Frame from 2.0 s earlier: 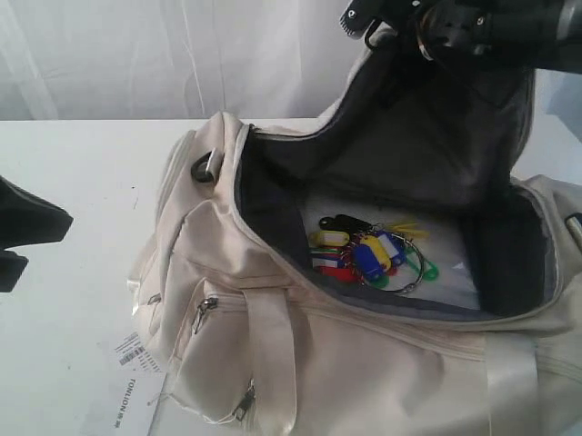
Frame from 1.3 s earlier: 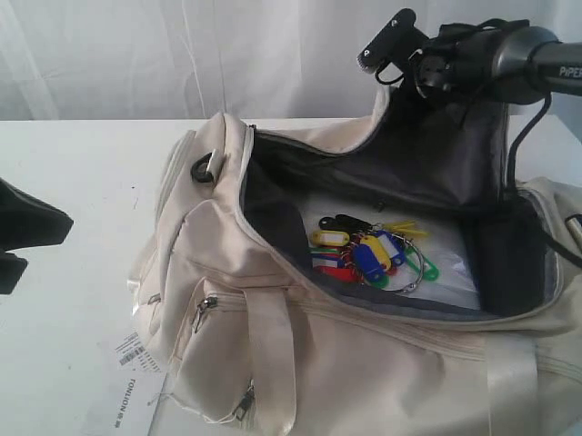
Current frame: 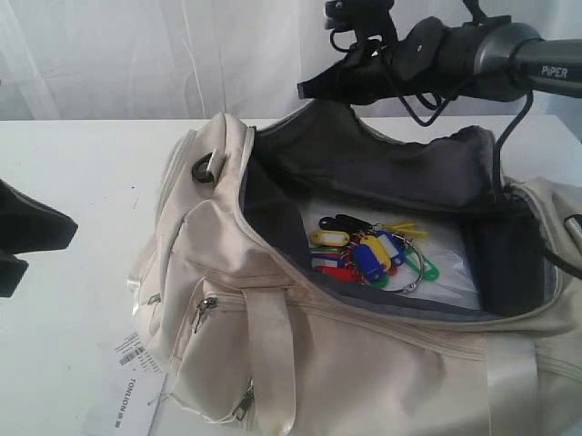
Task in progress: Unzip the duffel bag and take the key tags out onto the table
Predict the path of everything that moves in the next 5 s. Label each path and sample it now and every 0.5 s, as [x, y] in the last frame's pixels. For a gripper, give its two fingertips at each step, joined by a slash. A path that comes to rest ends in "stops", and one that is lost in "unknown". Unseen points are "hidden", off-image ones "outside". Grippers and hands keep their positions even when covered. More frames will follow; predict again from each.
robot's left gripper: [69, 230]/[72, 232] [73, 234]/[76, 236] [75, 236]/[78, 238] [78, 237]/[81, 238] [78, 239]/[81, 241] [79, 235]/[82, 238] [131, 171]/[133, 173] [312, 166]/[315, 168] [367, 229]/[370, 231] [421, 244]/[425, 245] [402, 268]/[473, 281]
robot's right gripper: [332, 91]/[332, 91] [336, 34]/[336, 34] [348, 122]/[348, 122] [289, 151]/[289, 151] [299, 82]/[299, 82] [485, 59]/[485, 59] outside outside outside outside outside

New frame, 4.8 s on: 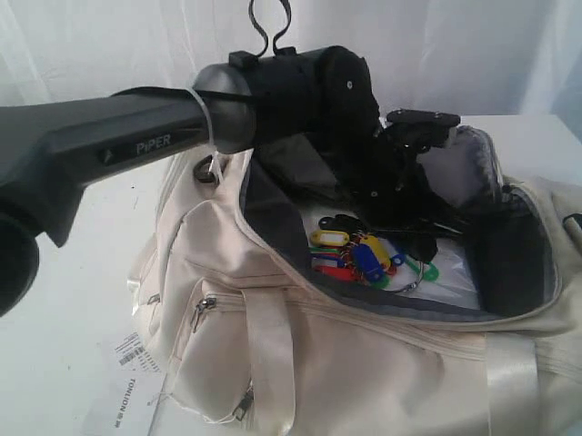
ring of colourful key tags: [370, 253] [372, 253] [368, 249] [356, 238] [352, 228] [355, 228] [355, 231] [350, 206] [339, 158] [324, 108] [168, 100]
robot's left gripper: [430, 255]/[441, 258] [403, 273]/[466, 282] [412, 268]/[425, 271] [371, 236]/[379, 239] [369, 229]/[376, 233] [381, 224]/[388, 229] [366, 232]/[394, 256] [372, 222]/[379, 227] [375, 176]/[382, 182] [359, 108]/[366, 114] [190, 62]/[198, 68]

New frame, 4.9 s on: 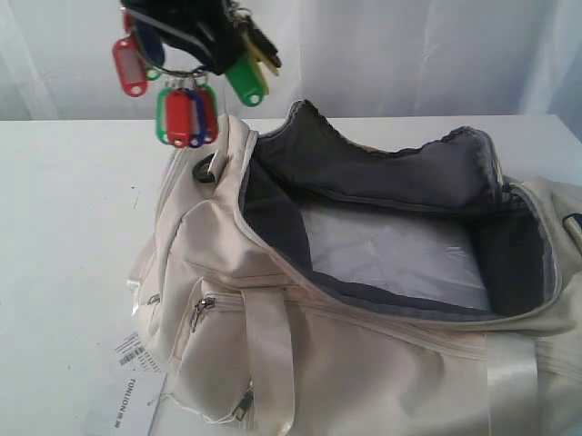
ring of colourful key tags: [193, 80] [69, 182] [75, 251] [97, 271] [119, 292] [125, 299] [122, 297] [119, 296] stops
robot's left gripper: [226, 59]/[234, 65] [86, 162]/[94, 169] [90, 243]/[96, 250] [124, 299]/[129, 306] [156, 310]/[159, 318] [90, 255]/[112, 293] [9, 238]/[13, 240] [9, 192]/[13, 193] [8, 190]/[12, 192] outside outside
robot's right gripper: outside outside [566, 151]/[566, 151] [508, 169]/[508, 169] [502, 172]/[502, 172] [499, 176]/[499, 176] [517, 157]/[517, 157] stops

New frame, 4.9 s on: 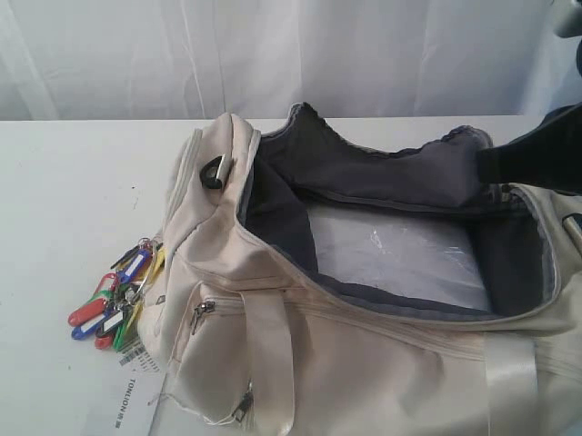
robot's right gripper: [517, 157]/[517, 157] [517, 157]/[517, 157] [517, 157]/[517, 157] [517, 157]/[517, 157] [517, 157]/[517, 157] [517, 157]/[517, 157] [517, 157]/[517, 157] [517, 157]/[517, 157] [517, 157]/[517, 157] [517, 157]/[517, 157] [536, 140]/[536, 140]

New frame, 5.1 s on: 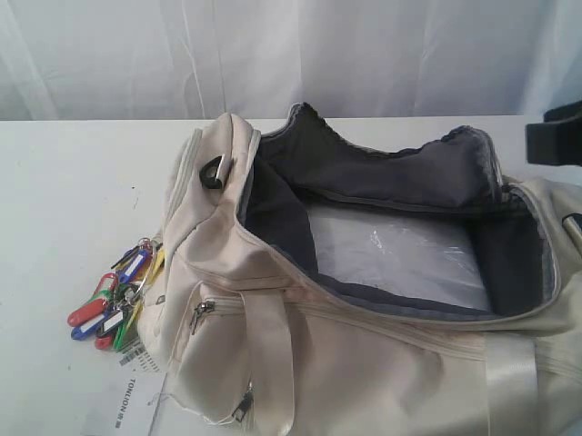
robot's right gripper: [555, 126]/[555, 126] outside outside outside [562, 395]/[562, 395] [559, 364]/[560, 364] [557, 365]/[557, 365] outside outside outside outside

